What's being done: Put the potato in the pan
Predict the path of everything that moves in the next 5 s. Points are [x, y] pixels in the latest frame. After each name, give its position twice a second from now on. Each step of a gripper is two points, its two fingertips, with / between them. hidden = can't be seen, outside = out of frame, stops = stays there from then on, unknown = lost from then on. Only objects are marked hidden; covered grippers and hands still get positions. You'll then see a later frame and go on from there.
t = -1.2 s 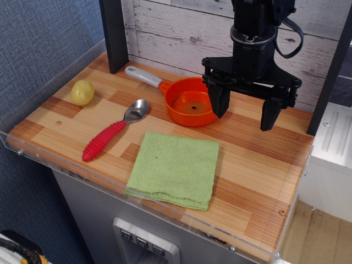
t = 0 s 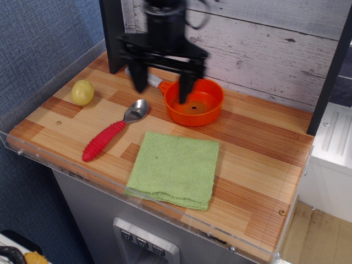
yellow potato: [83, 92] [83, 92] [83, 92] [83, 92] [83, 92] [81, 93] [78, 93] [75, 93] [72, 85] [77, 77] [112, 71]
black gripper: [140, 91]/[183, 103] [108, 84]/[149, 93] [77, 78]/[116, 83] [62, 81]/[99, 84] [58, 90]/[94, 92] [58, 94]/[92, 94] [60, 96]/[90, 96] [61, 98]/[89, 97] [58, 91]/[87, 90] [61, 82]/[92, 82] [96, 77]/[127, 77]

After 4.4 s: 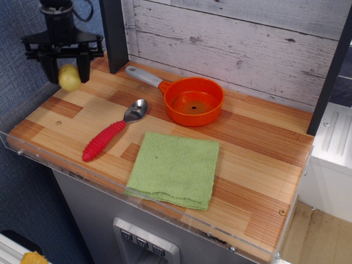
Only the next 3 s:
yellow potato: [70, 78] [105, 72] [140, 67] [166, 77] [182, 88] [190, 94] [193, 95]
black gripper: [54, 84]/[85, 82] [89, 78]/[120, 78] [124, 72]/[155, 74] [151, 83]/[181, 84] [169, 94]/[197, 94] [177, 100]/[204, 101] [179, 100]/[206, 101]

